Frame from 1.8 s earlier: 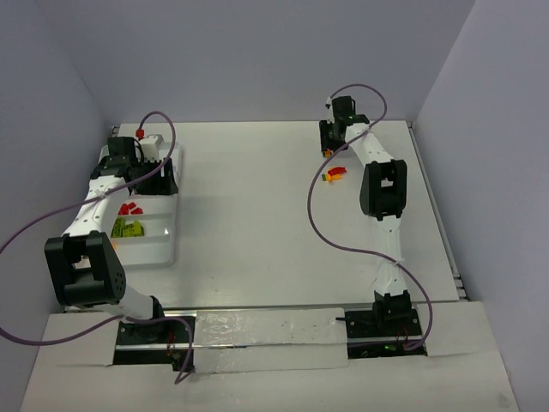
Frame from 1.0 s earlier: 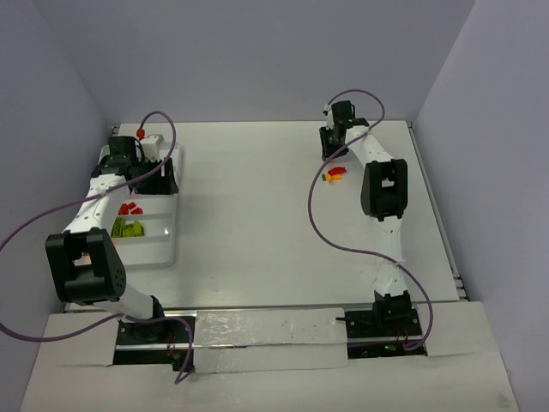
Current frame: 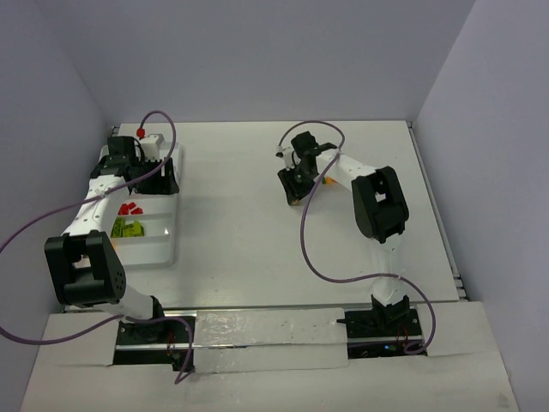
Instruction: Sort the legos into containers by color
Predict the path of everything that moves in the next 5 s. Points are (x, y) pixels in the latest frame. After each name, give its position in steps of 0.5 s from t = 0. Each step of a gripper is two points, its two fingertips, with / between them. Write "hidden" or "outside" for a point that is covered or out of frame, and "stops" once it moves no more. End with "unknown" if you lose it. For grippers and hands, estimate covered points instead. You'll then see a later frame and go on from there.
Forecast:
small orange lego plate: (295, 202) (295, 202) (294, 202) (294, 202) (294, 201) (293, 200) (283, 193) (267, 184) (257, 180) stops
tiny green lego: (291, 203) (291, 203) (290, 203) (290, 203) (290, 203) (290, 203) (281, 197) (264, 188) (253, 182) stops
robot's left gripper: (160, 189)/(179, 189) (160, 190)/(179, 191) (160, 190)/(179, 191) (160, 190)/(179, 191) (160, 190)/(179, 191) (160, 190)/(179, 191) (163, 191)/(181, 192) (198, 183)/(211, 190) (237, 181)/(245, 198) (245, 179)/(252, 193) (250, 179)/(256, 191)
robot's right gripper: (289, 203)/(298, 199) (289, 205)/(300, 199) (291, 202)/(299, 197) (291, 202)/(297, 198) (291, 202)/(296, 199) (292, 201)/(295, 200) (289, 203)/(291, 201) (266, 174)/(268, 173) (258, 185)/(258, 187) stops

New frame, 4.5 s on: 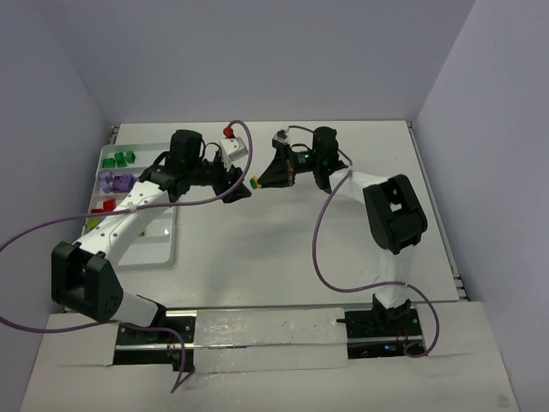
small orange lego plate: (256, 182) (256, 183) (256, 183) (258, 185) (258, 187) (260, 189) (261, 192) (261, 192) (260, 190) (273, 171) (278, 163)
robot's left gripper: (244, 180)/(252, 193) (250, 179)/(256, 191) (252, 181)/(256, 188) (254, 186)/(256, 189) (255, 188)/(256, 191) (255, 189)/(257, 192) (257, 192)/(258, 195) (257, 191)/(259, 195) (256, 192)/(258, 195) (209, 196)/(211, 198) (135, 149)/(138, 149)
robot's right gripper: (258, 182)/(258, 184) (258, 182)/(258, 184) (257, 183)/(257, 186) (257, 186)/(258, 188) (258, 187)/(258, 190) (258, 188)/(259, 191) (259, 191)/(259, 193) (258, 192)/(259, 194) (259, 192)/(259, 194) (277, 168)/(277, 170) (279, 168)/(280, 169)

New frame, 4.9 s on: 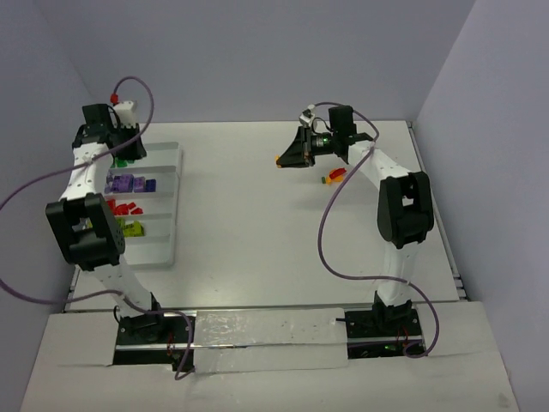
small orange lego plate: (278, 161) (278, 169) (278, 177) (271, 179) (267, 188) (257, 196) (245, 201) (240, 202) (215, 205) (164, 213) (114, 235)
robot's left gripper: (143, 154)/(146, 154) (135, 149)/(138, 149) (136, 157)/(142, 156) (134, 156)/(147, 155) (145, 150)/(154, 148) (199, 170)/(206, 168) (234, 198)/(239, 194) (239, 197)/(242, 195) (241, 198)/(242, 198) (177, 203)/(179, 202) (110, 231)/(112, 231)
robot's right gripper: (277, 163)/(278, 165) (280, 176)/(281, 177) (276, 180)/(278, 181) (271, 183)/(273, 183) (269, 184)/(271, 184) (260, 204)/(262, 202) (246, 204)/(248, 202) (242, 204)/(244, 201) (242, 205)/(244, 202) (249, 198)/(264, 180) (267, 191)/(284, 177)

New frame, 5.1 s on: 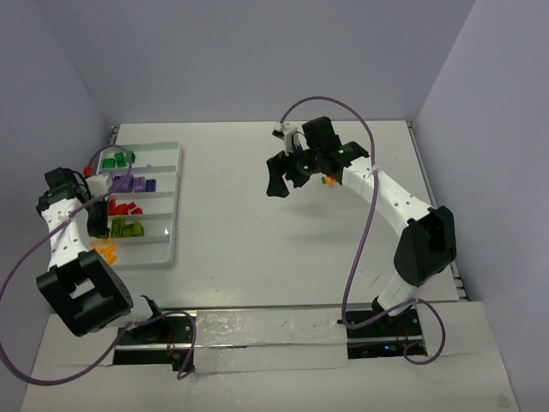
small orange lego plate: (105, 240) (109, 251) (107, 251) (106, 251) (106, 251) (106, 251) (106, 251) (106, 251) hidden hidden hidden
small green lego plate: (323, 180) (323, 180) (323, 180) (323, 180) (323, 180) (323, 180) (321, 183) (296, 184) (266, 186) (257, 191) hidden
curved orange lego: (331, 180) (331, 180) (331, 180) (331, 180) (331, 180) (331, 180) (328, 182) (303, 182) (272, 184) (262, 190) (260, 193)
robot's left gripper: (105, 235)/(107, 235) (103, 247)/(113, 247) (100, 227)/(116, 227) (137, 189)/(152, 191) (141, 187)/(156, 188) (142, 188)/(157, 189) (143, 187)/(158, 188) (174, 184)/(189, 185) (227, 191)/(235, 191) (248, 197)/(254, 196) (254, 197)/(258, 196)
robot's right gripper: (268, 193)/(285, 179) (269, 196)/(286, 182) (280, 187)/(299, 176) (322, 176)/(333, 173) (324, 180)/(332, 178) (324, 182)/(332, 180) (329, 181)/(330, 181) (309, 183)/(310, 182) (269, 190)/(270, 189) (263, 194)/(264, 193) (260, 196)/(261, 196)

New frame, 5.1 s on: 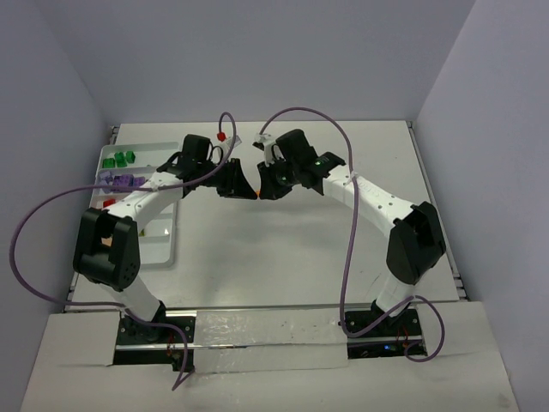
curved orange lego: (260, 193) (267, 185) (274, 178) (274, 181) (273, 182) (268, 184) (250, 198) (240, 206) (235, 212) (235, 211) (212, 212)
robot's left gripper: (255, 197)/(257, 196) (256, 198)/(257, 198) (166, 144)/(167, 144) (141, 156)/(142, 156) (137, 156)/(144, 156) (137, 154)/(149, 153) (194, 163)/(198, 166) (227, 191)/(229, 197) (233, 202)/(234, 209) (236, 212)/(236, 214) (210, 212)/(211, 213)
robot's right gripper: (261, 196)/(262, 195) (267, 187)/(268, 186) (275, 181)/(276, 181) (275, 185)/(276, 184) (276, 185)/(277, 184) (271, 187)/(272, 186) (253, 200)/(253, 200) (239, 214)/(239, 213) (238, 213)/(238, 212) (238, 212)/(238, 211) (240, 210)/(247, 199)

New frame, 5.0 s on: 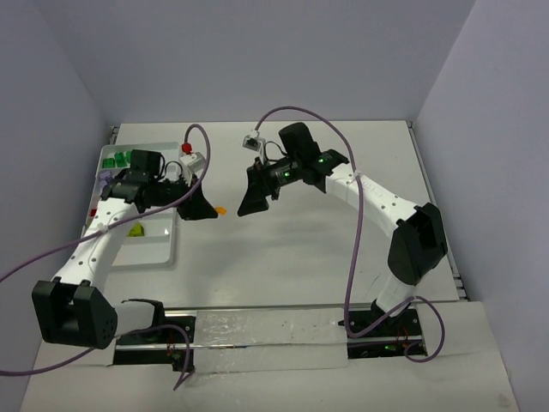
curved orange lego: (220, 210) (132, 235) (108, 251) (115, 253) (129, 251) stops
rounded orange lego: hidden (337, 177) (337, 177) (337, 177) (337, 177) (337, 177) (337, 177) (337, 177) (334, 178) (332, 182) (330, 186)
robot's left gripper: (216, 213)/(217, 214) (113, 240)/(115, 240) (103, 252)/(105, 252) (108, 251)/(118, 249) (110, 193)/(131, 196) (141, 174)/(162, 177) (147, 174)/(168, 176) (150, 175)/(170, 177) (150, 175)/(171, 178) (153, 177)/(173, 180) (155, 178)/(175, 180)
robot's right gripper: (238, 212)/(245, 201) (261, 186)/(270, 177) (260, 188)/(270, 181) (260, 189)/(270, 181) (282, 169)/(302, 164) (330, 174)/(349, 173) (335, 180)/(350, 179) (329, 164)/(347, 165) (330, 172)/(343, 172) (327, 179)/(338, 177) (326, 183)/(331, 181)

